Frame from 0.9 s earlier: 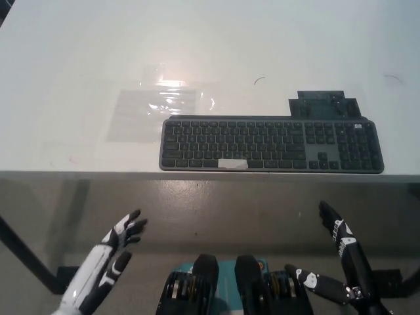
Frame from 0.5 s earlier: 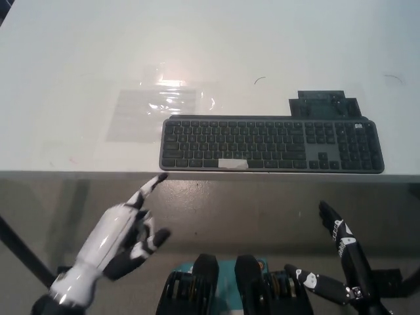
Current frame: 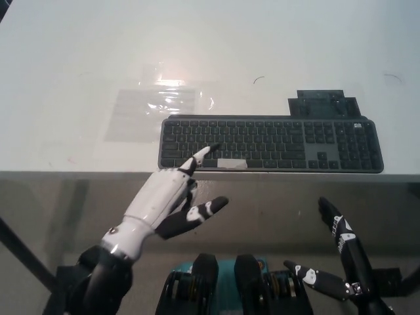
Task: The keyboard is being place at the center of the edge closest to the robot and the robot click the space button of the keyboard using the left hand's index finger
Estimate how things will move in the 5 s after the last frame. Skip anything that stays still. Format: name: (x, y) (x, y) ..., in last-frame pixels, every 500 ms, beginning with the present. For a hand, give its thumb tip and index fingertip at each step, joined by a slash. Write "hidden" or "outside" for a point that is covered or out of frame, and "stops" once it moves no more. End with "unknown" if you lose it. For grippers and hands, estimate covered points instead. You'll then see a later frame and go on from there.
left robot hand: (226, 199)/(219, 145) (239, 180)/(227, 139) (237, 180)/(222, 146) (239, 185)/(223, 153) (249, 193)/(233, 161) (253, 192)/(239, 161) (254, 203)/(243, 165) (251, 244)/(249, 183) (170, 291)/(184, 219) (139, 291)/(150, 240) (127, 277)/(136, 238)
right robot hand: (285, 263)/(322, 199) (285, 259)/(320, 194) (283, 260)/(319, 193) (284, 260)/(317, 192) (284, 259)/(316, 191) (283, 257)/(315, 189) (283, 258)/(315, 190) (283, 262)/(315, 195) (283, 265)/(314, 197) (282, 268)/(314, 201) (282, 269)/(314, 201)

